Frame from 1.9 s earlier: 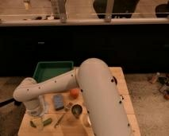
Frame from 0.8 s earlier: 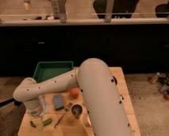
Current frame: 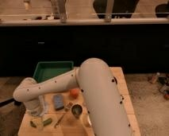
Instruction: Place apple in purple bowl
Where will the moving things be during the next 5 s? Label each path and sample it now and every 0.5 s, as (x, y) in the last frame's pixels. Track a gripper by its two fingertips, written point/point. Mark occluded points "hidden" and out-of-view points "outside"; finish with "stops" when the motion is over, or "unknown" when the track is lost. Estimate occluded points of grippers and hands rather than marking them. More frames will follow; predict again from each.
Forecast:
robot's right gripper: (42, 113)/(42, 132) (42, 110)/(41, 130) (45, 106)/(41, 126) (50, 101)/(44, 121) (58, 95)/(52, 113) (63, 93)/(55, 110) (66, 92)/(57, 109) (69, 89)/(60, 104) (72, 87)/(62, 101) (76, 88)/(65, 101) (77, 87)/(67, 99)

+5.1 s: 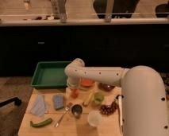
red apple: (74, 93) (74, 93) (74, 93) (74, 93) (74, 93) (74, 93) (72, 93) (69, 92) (68, 90) (69, 87) (76, 83)
robot's right gripper: (77, 87)/(67, 99) (77, 87)/(67, 98) (77, 88)/(67, 99) (78, 88)/(68, 99) (78, 91)/(71, 98) (75, 93)/(74, 95) (71, 94)/(71, 94) (69, 94)/(68, 94) (68, 92)/(67, 93) (68, 88)/(68, 89) (76, 85)/(75, 85)

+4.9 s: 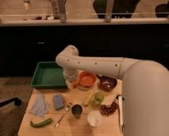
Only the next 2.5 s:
red apple: (74, 84) (82, 83) (88, 81) (90, 80) (89, 82) (88, 80)
robot's right gripper: (73, 85)/(73, 86) (82, 84)/(82, 85) (88, 83)/(87, 84) (91, 82)/(90, 83) (90, 84)/(89, 84) (89, 82)/(88, 83)

